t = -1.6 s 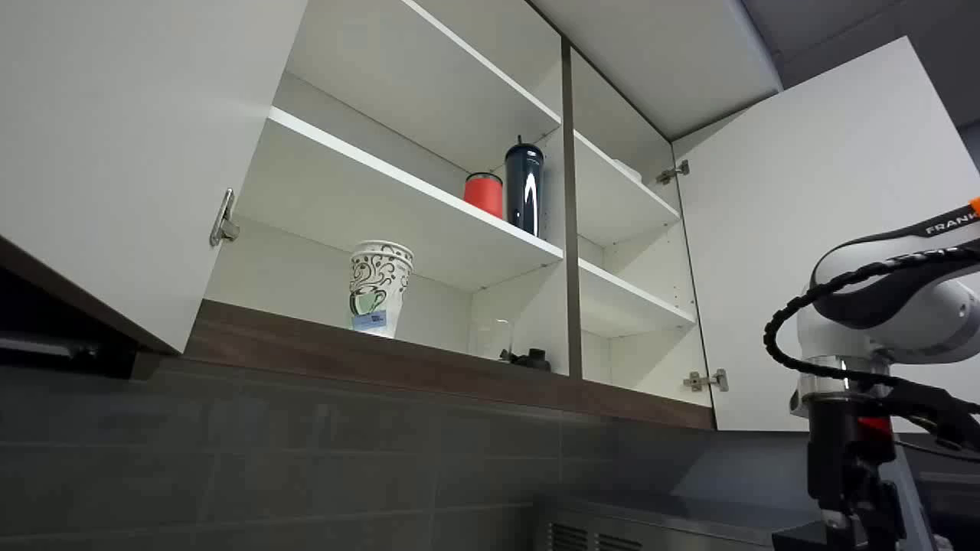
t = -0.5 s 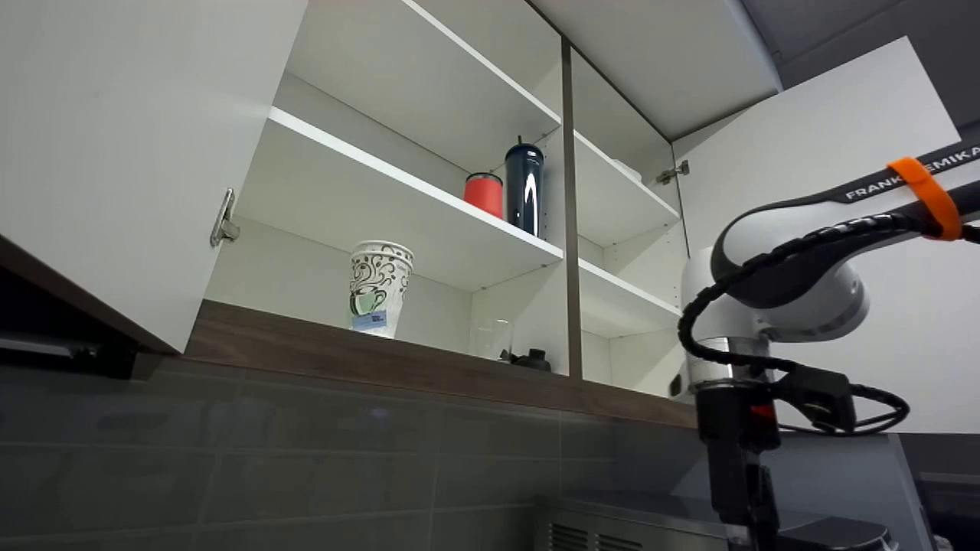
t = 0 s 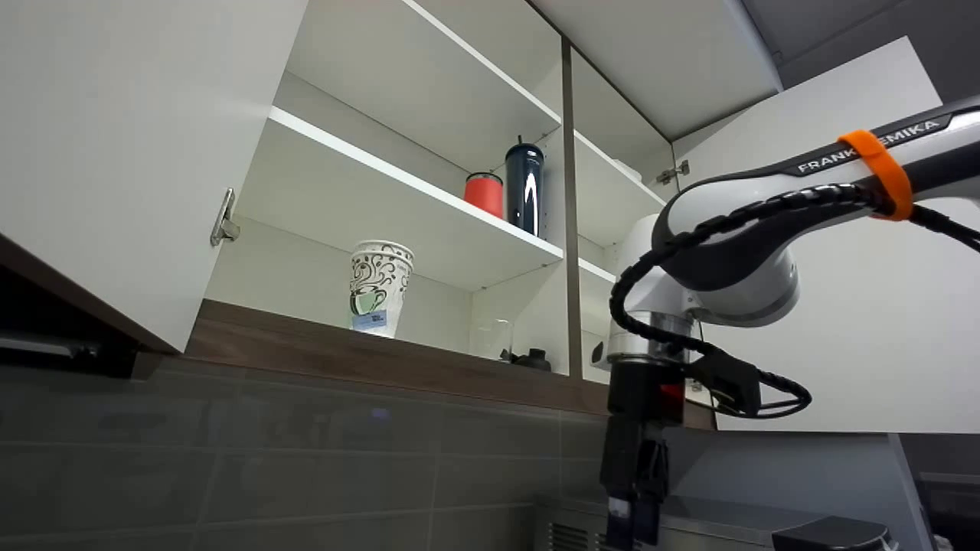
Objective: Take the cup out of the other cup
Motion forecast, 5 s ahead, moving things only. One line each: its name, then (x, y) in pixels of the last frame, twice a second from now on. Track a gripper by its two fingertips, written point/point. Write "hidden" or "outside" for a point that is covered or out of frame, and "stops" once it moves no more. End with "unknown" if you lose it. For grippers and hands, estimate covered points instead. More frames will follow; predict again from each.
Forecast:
gripper: (645, 543)/(621, 549) (611, 513)/(576, 510) (596, 498)/(557, 482) (551, 399)/(512, 358) (516, 342)/(475, 289) (507, 354)/(465, 316) (507, 351)/(466, 312) (509, 344)/(458, 304) (482, 287)/(425, 243) (449, 267)/(397, 226) (441, 265)/(392, 226)

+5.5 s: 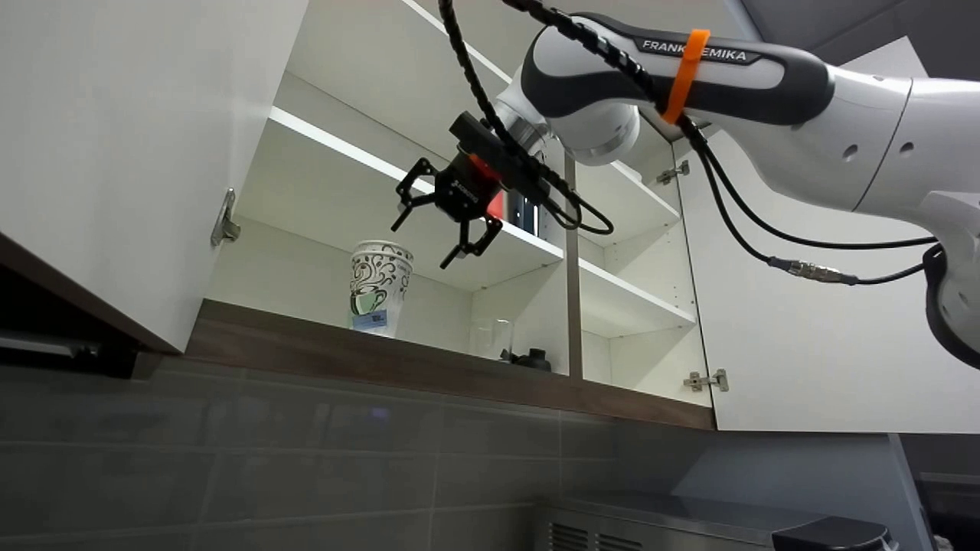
patterned paper cup: (380, 286) (380, 286) (377, 284) (363, 271) (369, 264) (372, 256) (374, 243) (372, 229) (373, 221) stops
patterned paper cup: (378, 294) (378, 294) (375, 292) (357, 280) (358, 282) (355, 282) (348, 279) (340, 279) stops
gripper: (441, 266)/(396, 232) (440, 269)/(396, 237) (427, 267)/(400, 247) (412, 263)/(411, 262) (419, 255)/(418, 254) (421, 251)/(420, 250) (421, 241)/(420, 240) (420, 233)/(419, 232) (420, 226)/(419, 225) (424, 229)/(424, 228) (423, 235)/(422, 234)

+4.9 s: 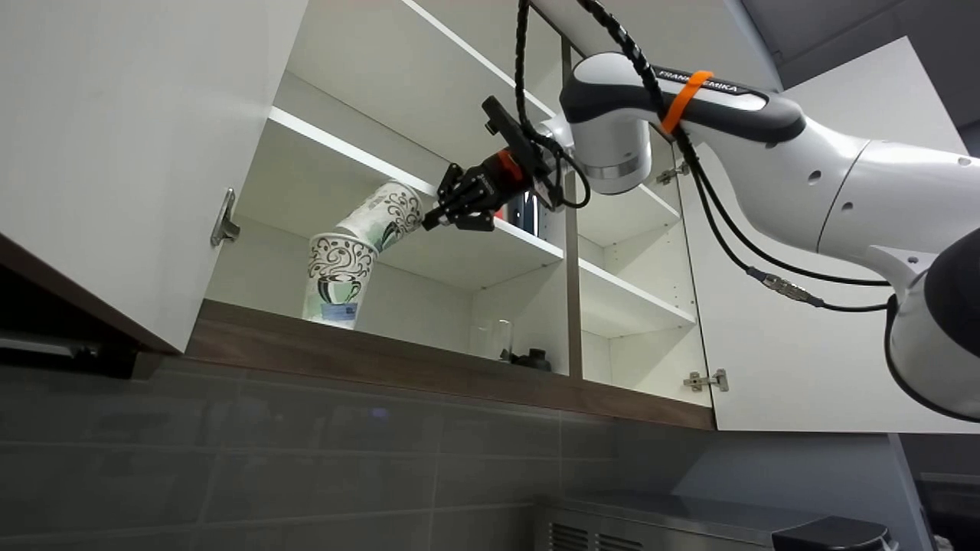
patterned paper cup: (380, 220) (374, 231) (376, 226) (384, 217) (396, 217) (407, 223) (419, 238) (431, 253) (434, 274) (424, 293) (416, 303)
gripper: (423, 229)/(423, 228) (421, 251)/(421, 249) (422, 244)/(421, 243) (427, 240)/(427, 239) (437, 242)/(436, 241) (444, 249)/(443, 248) (455, 256)/(455, 255) (469, 265)/(468, 264) (472, 274)/(471, 272) (459, 280)/(458, 279) (451, 285)/(450, 284)

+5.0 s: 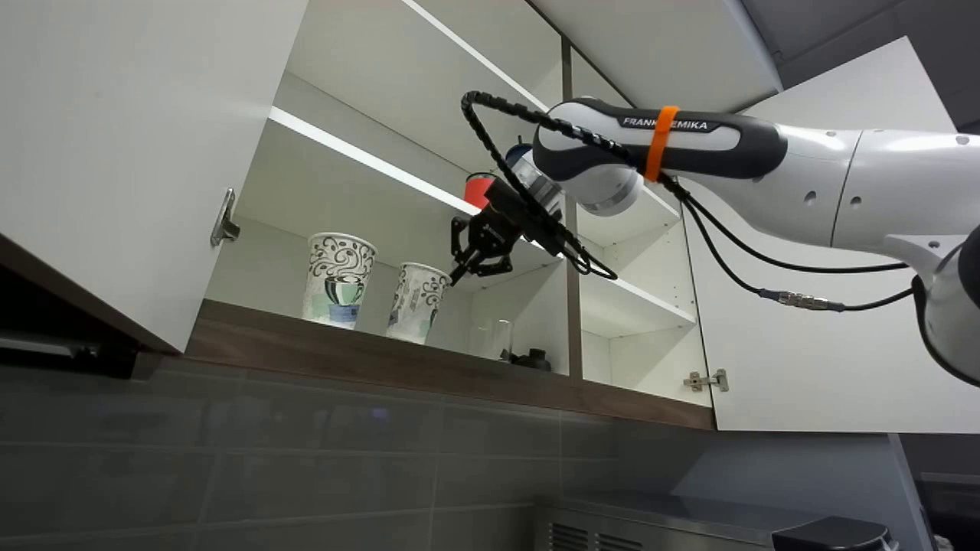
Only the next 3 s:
gripper: (451, 285)/(450, 284) (454, 290)/(453, 289) (463, 291)/(449, 282) (481, 294)/(443, 267) (499, 288)/(457, 257) (537, 282)/(499, 251) (601, 271)/(573, 239)

